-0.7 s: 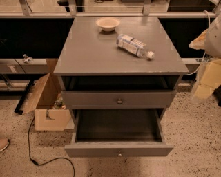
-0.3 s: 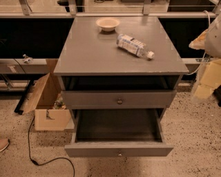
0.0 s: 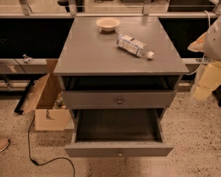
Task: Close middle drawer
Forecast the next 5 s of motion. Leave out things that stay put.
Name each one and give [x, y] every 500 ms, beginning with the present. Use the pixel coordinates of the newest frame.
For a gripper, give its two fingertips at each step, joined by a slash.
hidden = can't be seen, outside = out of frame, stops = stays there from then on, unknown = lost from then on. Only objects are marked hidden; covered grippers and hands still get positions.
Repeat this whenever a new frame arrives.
grey drawer with metal knob: [119, 134] [119, 134] [119, 134] [119, 134] [119, 134] [119, 134] [119, 134] [119, 134] [119, 133] [118, 131] [118, 128]
robot gripper: [188, 48]/[194, 102] [172, 82]/[174, 129] [164, 101]/[163, 144] [162, 113]/[159, 153] [163, 122]/[159, 160] [161, 136]/[156, 165] [159, 147]/[155, 164] [156, 156]/[153, 162] [152, 156]/[150, 160] [150, 152]/[148, 156] [149, 147]/[148, 149]

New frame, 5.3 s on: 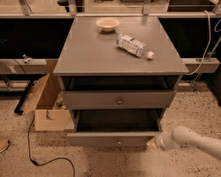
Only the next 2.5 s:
grey drawer with metal knob: [118, 127] [118, 123] [118, 120] [118, 117] stops
robot gripper: [147, 143]/[148, 145] [144, 137]/[146, 139] [143, 132]/[144, 134] [143, 126]/[144, 128] [144, 126]/[146, 127] [145, 127]/[147, 128]

